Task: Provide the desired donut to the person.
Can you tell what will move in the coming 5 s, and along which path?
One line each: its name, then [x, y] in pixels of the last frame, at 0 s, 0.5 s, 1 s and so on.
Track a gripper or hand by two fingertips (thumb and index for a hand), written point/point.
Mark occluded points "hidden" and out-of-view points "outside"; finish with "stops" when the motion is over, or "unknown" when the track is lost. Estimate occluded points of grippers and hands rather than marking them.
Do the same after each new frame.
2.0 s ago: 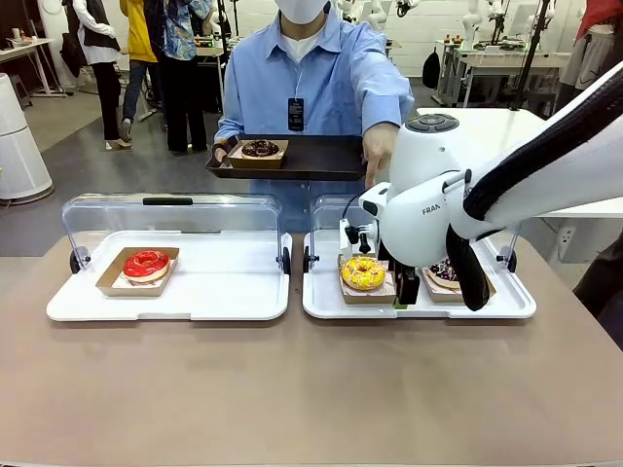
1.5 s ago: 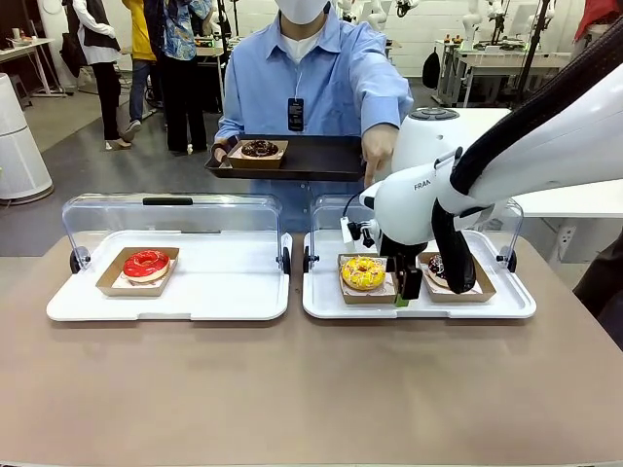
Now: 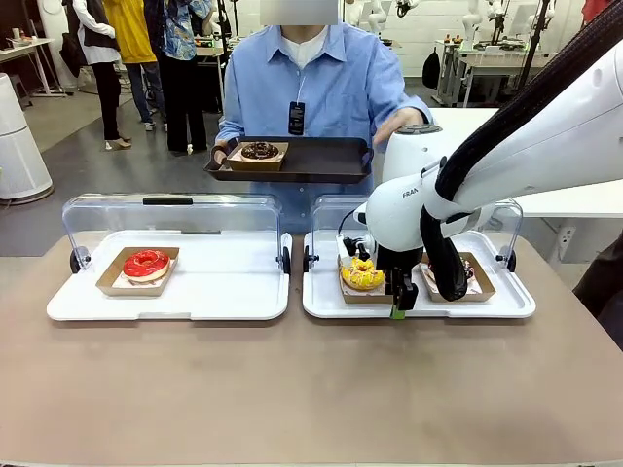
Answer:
yellow donut in paper box: [367, 277] [370, 277] [372, 278] [371, 278] [371, 276] [376, 271] [389, 248] [392, 230] [392, 233] [390, 228] [386, 218]
chocolate donut in paper box: [259, 155] [262, 156] [265, 155] [266, 153] [267, 153] [268, 153] [269, 152] [266, 150] [262, 162] [260, 173] [258, 176]
black serving tray: [290, 160] [293, 161] [296, 160] [297, 158] [298, 157] [299, 157] [300, 157] [298, 155] [299, 166] [300, 176] [299, 179]
hand on the left: [220, 163]/[227, 169] [223, 163]/[230, 170] [225, 162]/[233, 168] [225, 160]/[233, 166] [225, 160]/[233, 166] [226, 161]/[234, 166] [227, 160]/[235, 165] [222, 157]/[229, 163] [216, 152]/[216, 168] [214, 152]/[209, 175] [213, 155]/[207, 178]
hand on the right: [376, 141]/[397, 149] [370, 145]/[383, 160] [366, 146]/[371, 167] [367, 144]/[373, 165] [368, 144]/[374, 165] [369, 143]/[375, 164] [371, 142]/[377, 164] [372, 140]/[378, 161] [382, 149]/[388, 172] [388, 157]/[394, 182] [387, 158]/[394, 184]
robot's right gripper: [391, 300]/[395, 313] [392, 301]/[394, 308] [396, 299]/[396, 299] [395, 299]/[396, 300] [394, 287]/[394, 287] [401, 289]/[401, 289] [424, 272]/[424, 273] [425, 242]/[425, 243] stops

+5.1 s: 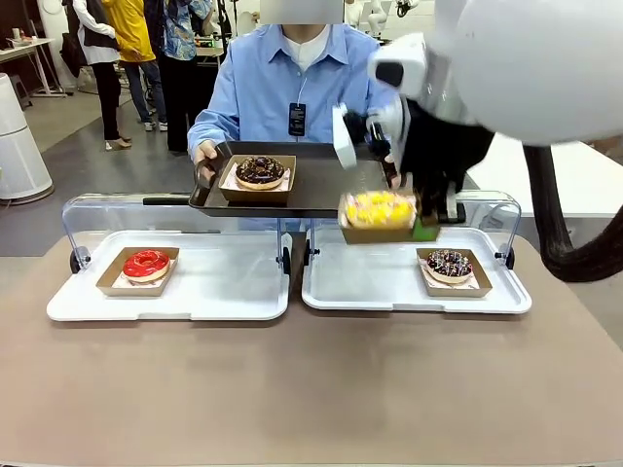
yellow donut in paper box: [386, 216] [345, 165] [323, 161] [326, 160] [332, 163] [332, 168] [331, 172] [330, 175] [329, 175] [328, 173] [329, 162]
chocolate donut in paper box: [258, 177] [257, 176] [255, 175] [254, 174] [253, 173] [252, 174] [251, 174] [250, 175] [249, 175] [248, 173] [252, 161]
black serving tray: [299, 180] [297, 179] [297, 178] [296, 176] [294, 176] [293, 176] [292, 176] [291, 177] [290, 178] [289, 176] [291, 165]
hand on the left: [212, 156]/[206, 179] [210, 156]/[205, 178] [209, 156]/[204, 177] [208, 154]/[204, 175] [207, 154]/[202, 175] [206, 153]/[201, 176] [204, 153]/[200, 176] [203, 153]/[200, 176] [202, 155]/[198, 177] [200, 154]/[196, 176] [207, 144]/[203, 165]
hand on the right: [386, 159]/[394, 185] [387, 158]/[394, 185] [387, 157]/[393, 184] [386, 154]/[392, 181] [385, 153]/[390, 181] [383, 153]/[389, 181] [382, 154]/[387, 182] [381, 154]/[386, 182] [379, 155]/[384, 182] [378, 154]/[383, 180] [376, 146]/[380, 170]
robot's right gripper: [421, 235]/[421, 235] [361, 148]/[361, 149] [347, 168]/[347, 168] [349, 165]/[349, 166] [355, 170]/[355, 170] [354, 175]/[357, 186] [353, 165]/[357, 184] [354, 162]/[360, 185] [364, 160]/[374, 184] [440, 193]/[458, 222] [444, 198]/[461, 227]

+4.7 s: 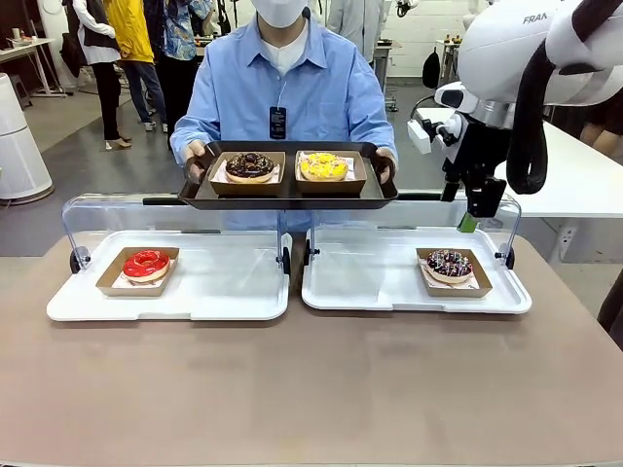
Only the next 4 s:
yellow donut in paper box: [328, 171] [329, 155] [362, 145] [402, 137] [443, 128] [467, 126] [484, 137] [502, 147] [519, 158]
chocolate donut in paper box: [248, 172] [255, 154] [306, 148] [369, 145] [431, 142] [482, 142] [500, 152] [519, 163] [537, 173]
black serving tray: [288, 175] [292, 159] [332, 151] [380, 146] [428, 140] [471, 140] [488, 149] [504, 158] [521, 167]
hand on the left: [200, 153]/[196, 175] [212, 138]/[208, 159] [267, 138]/[268, 155] [332, 141]/[339, 154] [398, 144]/[411, 153] [468, 150]/[479, 157] [482, 159]/[492, 166] [496, 167]/[505, 175] [510, 176]/[518, 185]
hand on the right: [378, 153]/[383, 179] [374, 141]/[378, 164] [385, 133]/[390, 151] [399, 125]/[406, 139] [414, 117]/[422, 127] [421, 118]/[432, 126] [443, 126]/[452, 135] [465, 135]/[472, 143] [488, 143]/[492, 152]
robot's right gripper: [447, 201]/[464, 230] [443, 198]/[460, 227] [439, 199]/[457, 227] [420, 171]/[459, 188] [444, 145]/[476, 152] [480, 173]/[490, 186] [502, 184]/[509, 201] [497, 187]/[506, 203] [497, 187]/[506, 203]

